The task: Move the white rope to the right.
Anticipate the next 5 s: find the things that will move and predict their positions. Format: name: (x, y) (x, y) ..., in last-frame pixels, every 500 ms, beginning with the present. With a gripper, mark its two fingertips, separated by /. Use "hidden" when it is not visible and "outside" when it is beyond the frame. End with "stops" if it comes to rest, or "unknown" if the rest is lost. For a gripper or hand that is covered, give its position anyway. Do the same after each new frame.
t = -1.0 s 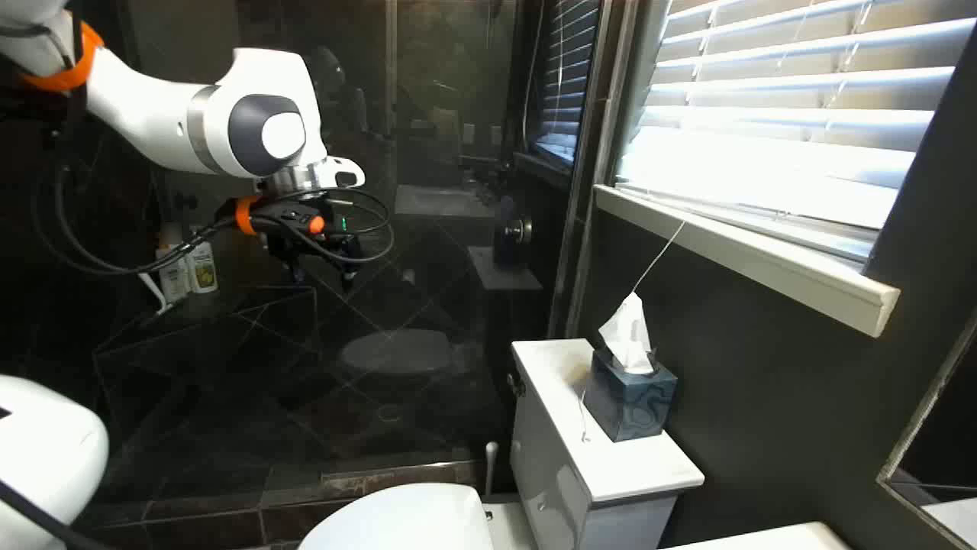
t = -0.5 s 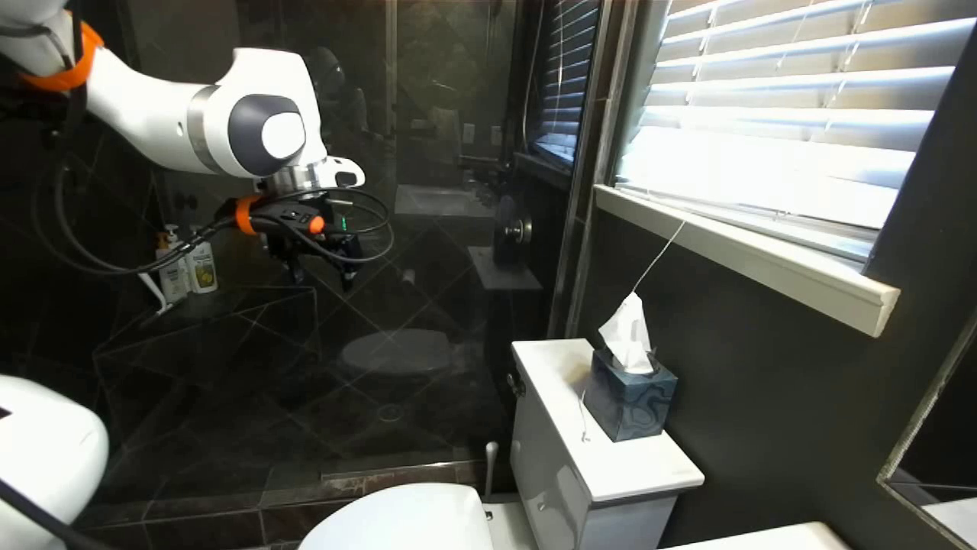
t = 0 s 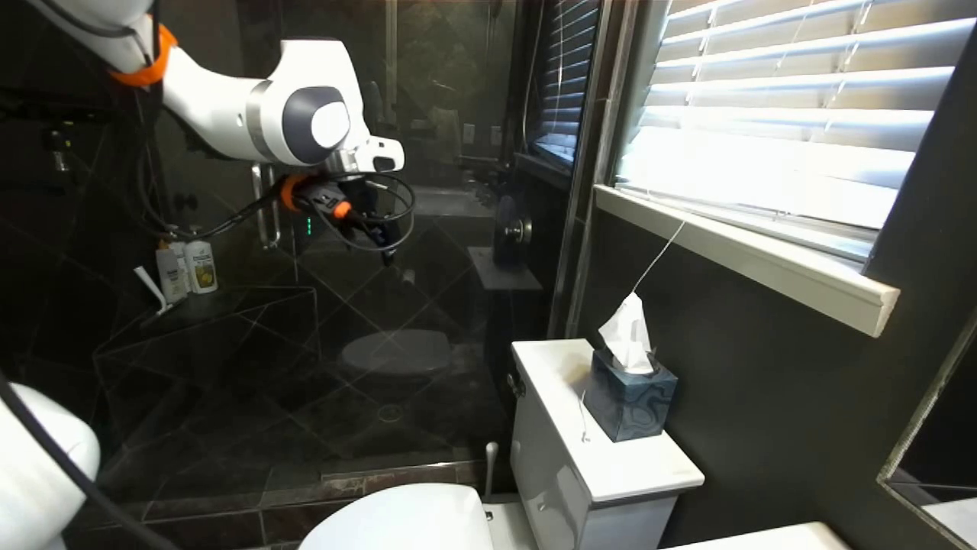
gripper: (392, 256)/(359, 241) (486, 244)/(462, 225) (568, 252)/(550, 228) (587, 259)/(571, 235) (618, 263)/(602, 238) (651, 265)/(642, 247) (657, 270)/(648, 253) (657, 269)/(654, 263) (665, 266)/(665, 265) (651, 270)/(650, 269) (645, 275)/(643, 275)

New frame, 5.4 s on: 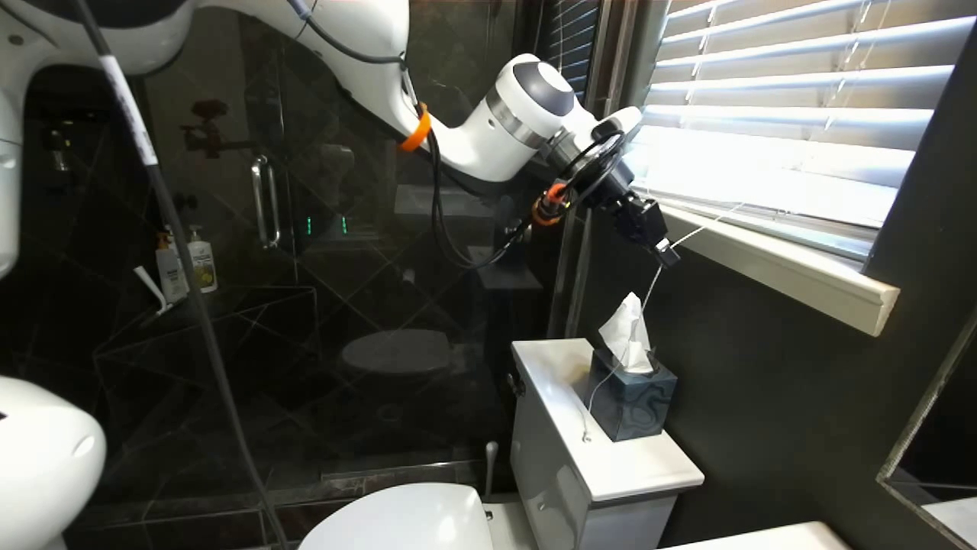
white rope: (649, 293) (672, 302) (747, 313) (750, 320) (752, 332) (743, 333) (747, 343) (743, 351) stops
gripper: (674, 261)/(674, 261) (722, 234)/(721, 234) (784, 202)/(784, 202) (813, 209)/(813, 208) (797, 237)/(793, 231) (790, 234)/(782, 229) (801, 230)/(782, 242) (777, 235)/(753, 254) (711, 234)/(683, 256) (639, 247)/(609, 273) (568, 278)/(535, 295)

